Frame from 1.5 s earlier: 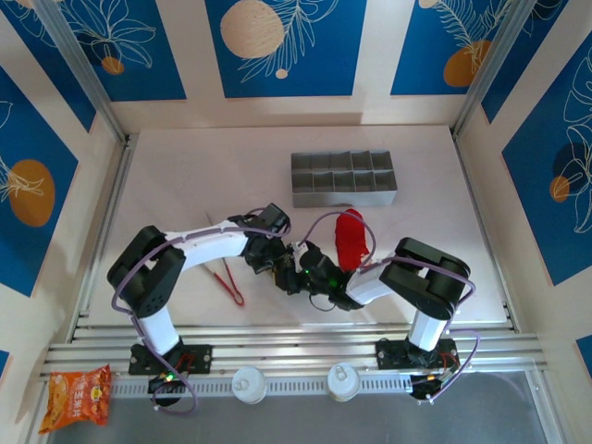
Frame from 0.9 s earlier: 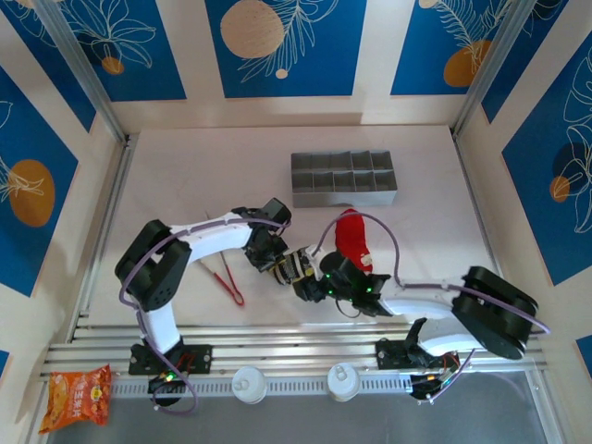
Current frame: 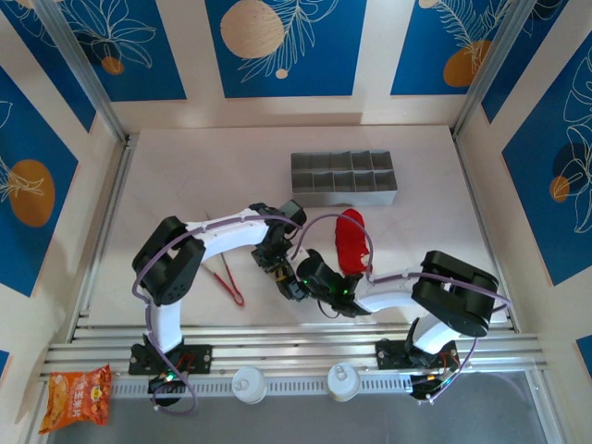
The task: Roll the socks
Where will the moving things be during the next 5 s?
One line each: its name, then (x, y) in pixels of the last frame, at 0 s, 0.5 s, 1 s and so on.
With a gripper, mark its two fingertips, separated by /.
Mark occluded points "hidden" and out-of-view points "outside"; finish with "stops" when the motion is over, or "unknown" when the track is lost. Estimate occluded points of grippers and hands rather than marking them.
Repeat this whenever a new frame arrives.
dark striped socks: (294, 270) (293, 270) (292, 270) (290, 271) (287, 273) (287, 272) (286, 269) (282, 262) (291, 263) (299, 265) (308, 266)
robot's left gripper: (276, 272)/(278, 270) (275, 270)/(278, 269) (264, 275)/(280, 265) (254, 271)/(269, 263) (260, 274)/(275, 267) (267, 272)/(281, 269) (266, 272)/(273, 270) (264, 269)/(270, 264) (284, 277)/(289, 274) stops
robot's right gripper: (282, 278)/(295, 267) (284, 274)/(286, 273) (285, 279)/(286, 278) (282, 279)/(284, 279) (279, 279)/(280, 279) (279, 279)/(281, 279) (277, 273)/(279, 273) (276, 267)/(277, 266) (294, 280)/(303, 270) (291, 283)/(305, 267) (291, 275)/(297, 270)

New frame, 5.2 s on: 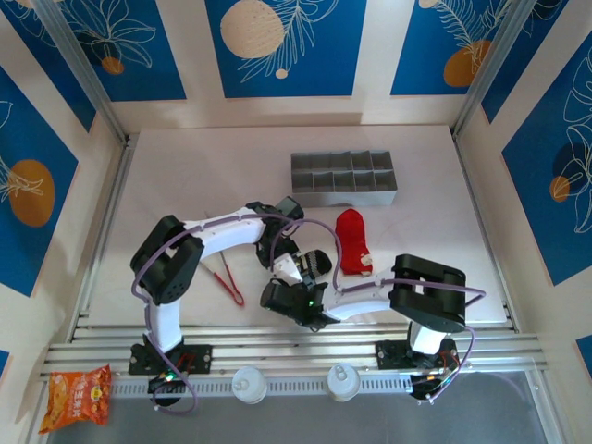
dark striped socks: (308, 266) (296, 268) (287, 270) (287, 273) (290, 274) (292, 276) (294, 278) (291, 285) (286, 287) (282, 284) (278, 285)
robot's left gripper: (283, 275)/(291, 270) (263, 274)/(289, 258) (263, 262)/(283, 250) (259, 274)/(277, 265) (271, 276)/(282, 272) (273, 273)/(277, 271) (276, 279)/(280, 279) (274, 282)/(278, 282) (272, 281)/(276, 281) (272, 282)/(276, 281) (267, 281)/(271, 281)
robot's right gripper: (294, 275)/(294, 275) (289, 275)/(289, 275) (282, 282)/(282, 282) (282, 279)/(282, 279) (285, 277)/(285, 277) (284, 276)/(291, 274) (312, 295)/(324, 288) (284, 289)/(300, 282) (278, 288)/(296, 283) (276, 283)/(295, 283) (270, 281)/(289, 282)

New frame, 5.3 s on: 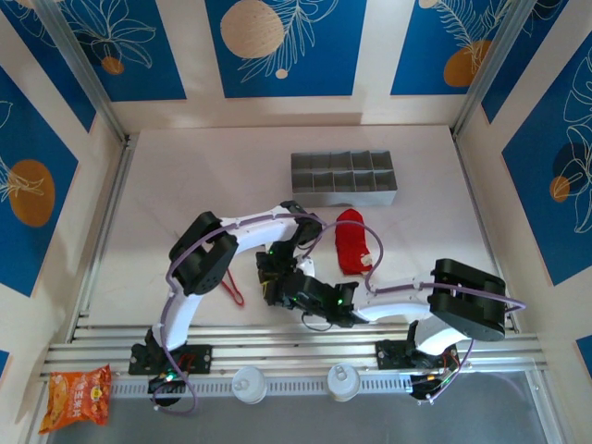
dark striped socks: (278, 289) (278, 293) (277, 290) (275, 289) (273, 288) (280, 275) (288, 259) (290, 259) (288, 260) stops
robot's left gripper: (266, 285)/(271, 285) (267, 285)/(271, 285) (267, 285)/(271, 285) (267, 285)/(272, 285) (266, 285)/(271, 285) (263, 266)/(287, 259) (259, 253)/(275, 245) (262, 263)/(284, 251) (270, 270)/(293, 257) (274, 268)/(288, 259) (273, 271)/(279, 264)
robot's right gripper: (270, 289)/(287, 290) (275, 299)/(292, 305) (271, 289)/(286, 297) (270, 287)/(281, 295) (271, 289)/(275, 293) (283, 278)/(286, 280) (300, 267)/(301, 268) (300, 267)/(300, 267) (299, 266)/(299, 266) (297, 266)/(297, 266) (294, 268)/(302, 268)

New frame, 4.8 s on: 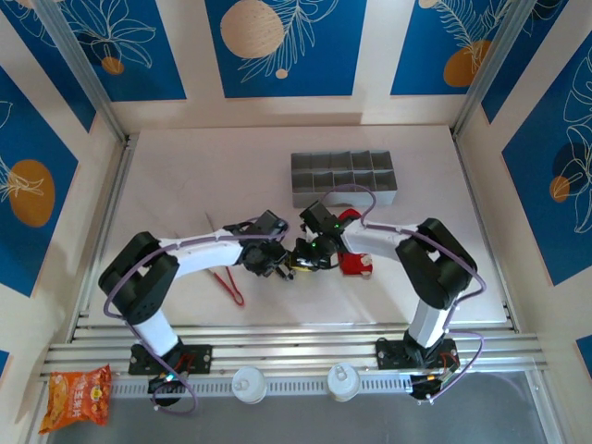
dark striped socks: (286, 263) (285, 265) (281, 264) (277, 263) (274, 262) (273, 261) (273, 259) (272, 257) (272, 254) (274, 253) (275, 246)
robot's left gripper: (274, 269)/(280, 264) (272, 270)/(279, 264) (271, 271)/(277, 265) (265, 270)/(272, 264) (264, 269)/(270, 263) (264, 268)/(271, 263) (264, 268)/(270, 263) (254, 268)/(273, 256) (250, 256)/(271, 237) (255, 261)/(273, 244) (271, 250)/(273, 248)
robot's right gripper: (293, 266)/(298, 267) (289, 280)/(300, 270) (275, 277)/(285, 260) (269, 270)/(279, 257) (279, 255)/(294, 249) (274, 263)/(289, 266) (269, 264)/(282, 269) (272, 264)/(273, 265) (272, 258)/(274, 260) stops

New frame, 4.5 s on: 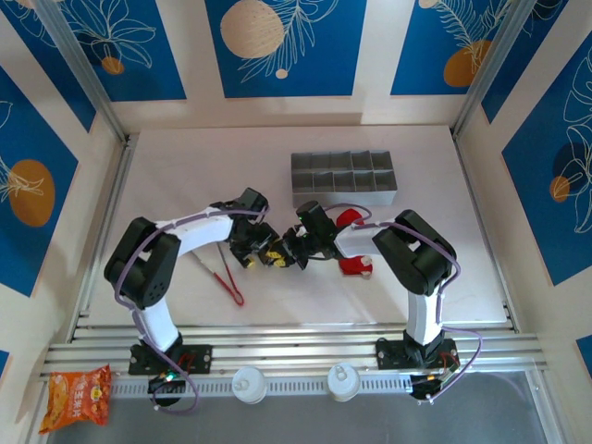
dark striped socks: (274, 253) (275, 246) (277, 239) (278, 232) (279, 229) (279, 225) (279, 225) (279, 225) (278, 224) (290, 214) (308, 190)
robot's left gripper: (255, 261)/(273, 244) (271, 250)/(273, 248) (277, 248)/(279, 244) (280, 235)/(282, 230) (282, 231)/(284, 226) (282, 229)/(284, 224) (281, 231)/(283, 226) (281, 231)/(283, 226) (281, 231)/(283, 226) (272, 237)/(284, 206) (228, 211)/(249, 185)
robot's right gripper: (270, 256)/(272, 258) (274, 255)/(276, 258) (280, 230)/(294, 247) (282, 239)/(300, 261) (265, 230)/(278, 255) (276, 222)/(286, 239) (277, 221)/(289, 233) (274, 225)/(289, 234) (278, 228)/(285, 231) (282, 226)/(290, 229) (316, 174)/(322, 180)

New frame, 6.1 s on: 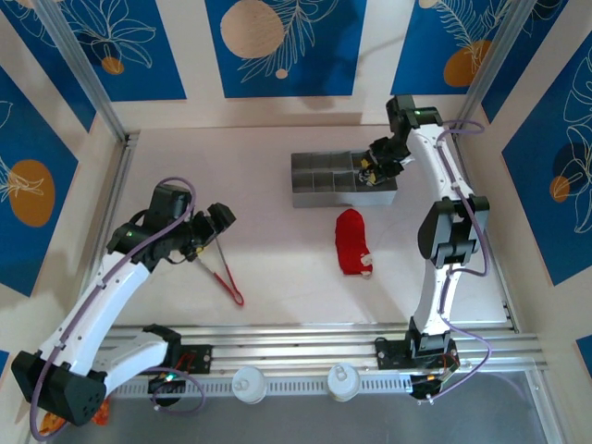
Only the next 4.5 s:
dark striped socks: (369, 173) (385, 177) (381, 179) (380, 179) (380, 179) (381, 180) (382, 185) stops
robot's right gripper: (366, 171)/(370, 178) (383, 175)/(386, 181) (378, 177)/(381, 184) (380, 177)/(382, 184) (380, 180)/(382, 187) (381, 181)/(383, 188) (382, 187)/(383, 193) (380, 195)/(381, 201) (381, 187)/(386, 200) (379, 187)/(384, 199)

